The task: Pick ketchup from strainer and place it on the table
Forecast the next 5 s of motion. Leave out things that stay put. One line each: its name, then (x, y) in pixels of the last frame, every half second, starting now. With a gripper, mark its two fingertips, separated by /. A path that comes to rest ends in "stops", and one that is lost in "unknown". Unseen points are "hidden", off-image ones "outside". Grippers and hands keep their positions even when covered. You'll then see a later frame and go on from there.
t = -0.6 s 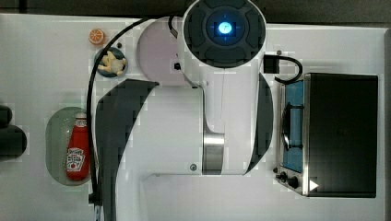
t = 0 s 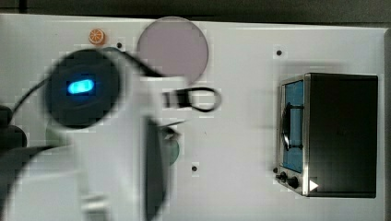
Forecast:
red ketchup bottle: hidden hidden (78, 148) (78, 148) (78, 148) (78, 147) (77, 145) (70, 140) (102, 117) (179, 85) (221, 108)
gripper: (166, 131)/(131, 108) (86, 146)/(49, 137) (56, 163)/(21, 162) (72, 162)/(40, 161) (85, 165)/(57, 163) (94, 160)/(71, 157) (86, 159)/(67, 157) (81, 160)/(61, 158) (83, 131)/(59, 125) (184, 104)/(162, 96) (228, 126)/(210, 116)

